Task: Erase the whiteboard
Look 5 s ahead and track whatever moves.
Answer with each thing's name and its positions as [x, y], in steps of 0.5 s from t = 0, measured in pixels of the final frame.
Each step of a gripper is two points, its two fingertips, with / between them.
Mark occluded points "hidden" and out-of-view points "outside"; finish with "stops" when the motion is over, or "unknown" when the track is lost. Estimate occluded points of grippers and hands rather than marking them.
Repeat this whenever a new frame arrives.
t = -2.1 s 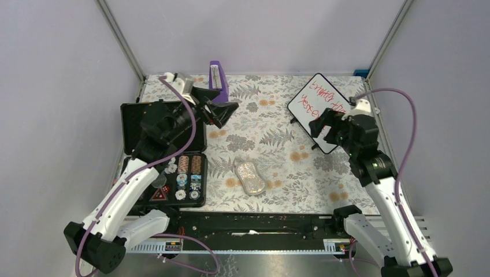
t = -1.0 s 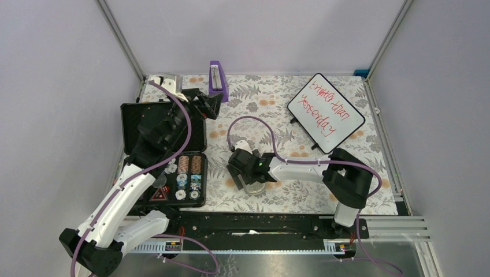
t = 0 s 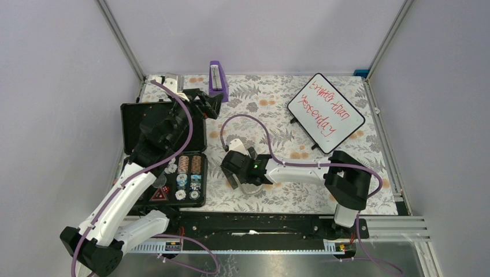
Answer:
silver sponge: [248, 177] [248, 177] hidden hidden [327, 124] [347, 112] [329, 121] [318, 133] [335, 121] [319, 138] [325, 123]
robot's right gripper: [235, 179]/[253, 168] [237, 184]/[251, 174] [243, 177]/[245, 176] [259, 164]/[259, 164] [329, 121]/[329, 121] [344, 117]/[344, 117] [324, 127]/[324, 127] [316, 127]/[316, 127] [339, 124]/[339, 124] [312, 139]/[312, 139] [339, 123]/[339, 123]

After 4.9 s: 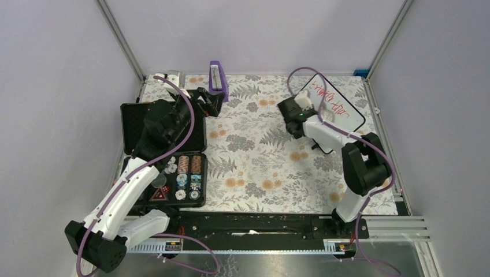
silver sponge: [325, 119] [325, 131] [325, 132] [344, 113] [316, 132] [350, 119] [325, 137] [337, 125] [328, 147] [342, 126] [330, 134]
robot's right gripper: [321, 125]/[321, 125] [333, 130]/[333, 130] [316, 131]/[316, 131] [340, 117]/[340, 117] [311, 131]/[311, 131] [348, 116]/[348, 116] [328, 134]/[328, 134] [319, 134]/[319, 134] [330, 142]/[330, 142] [324, 134]/[324, 134] [332, 132]/[332, 132]

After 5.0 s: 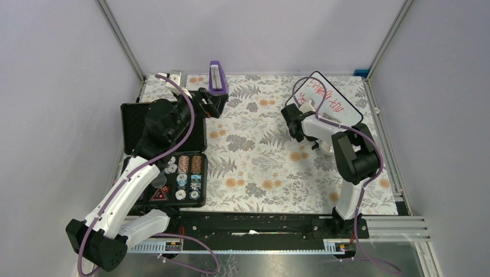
silver sponge: [328, 135] [335, 106] [342, 103] [331, 117] [327, 115] [337, 94] [314, 121] [323, 99] [348, 93] [328, 109] [323, 97]
robot's right gripper: [328, 135]/[328, 135] [325, 122]/[325, 122] [342, 103]/[342, 103] [328, 121]/[328, 121] [324, 105]/[324, 105] [334, 97]/[334, 97] [315, 119]/[315, 119] [314, 106]/[314, 106] [343, 98]/[343, 98] [330, 113]/[330, 113] [310, 112]/[310, 112]

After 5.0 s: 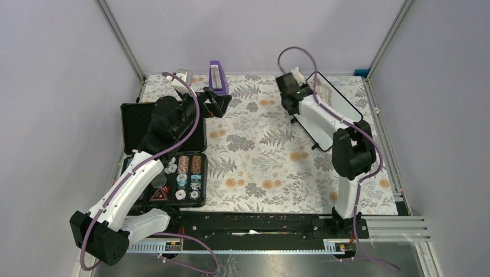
silver sponge: [322, 96] [340, 93] [329, 105] [312, 120] [329, 95] [314, 113] [310, 102] [323, 94] [307, 119] [310, 95] [313, 95]
robot's right gripper: [317, 102]/[317, 102] [336, 96]/[336, 96] [324, 111]/[324, 111] [308, 109]/[308, 109] [326, 98]/[326, 98] [310, 127]/[310, 127] [308, 100]/[308, 100] [320, 101]/[320, 101] [303, 127]/[303, 127] [312, 86]/[312, 86] [311, 98]/[311, 98]

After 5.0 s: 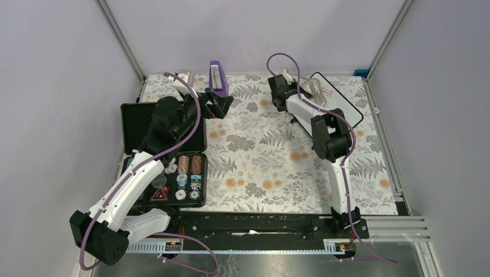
silver sponge: [313, 93] [310, 117] [310, 102] [308, 99] [299, 114] [302, 115] [308, 113] [322, 90] [341, 90] [313, 105] [321, 92]
robot's right gripper: [312, 96]/[312, 96] [309, 122]/[309, 122] [310, 93]/[310, 93] [308, 104]/[308, 104] [296, 116]/[296, 116] [315, 101]/[315, 101] [301, 116]/[301, 116] [317, 92]/[317, 92] [336, 93]/[336, 93] [311, 109]/[311, 109] [326, 81]/[326, 81]

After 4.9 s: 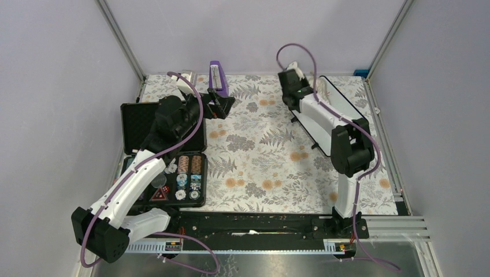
silver sponge: [320, 93] [326, 90] [309, 109] [336, 96] [343, 98] [314, 113] [339, 101] [325, 107] [308, 116] [341, 96] [316, 106]
robot's right gripper: [315, 95]/[315, 95] [325, 88]/[325, 88] [310, 104]/[310, 104] [320, 94]/[320, 94] [341, 99]/[341, 99] [317, 112]/[317, 112] [328, 100]/[328, 100] [332, 108]/[332, 108] [305, 115]/[305, 115] [334, 87]/[334, 87] [319, 98]/[319, 98]

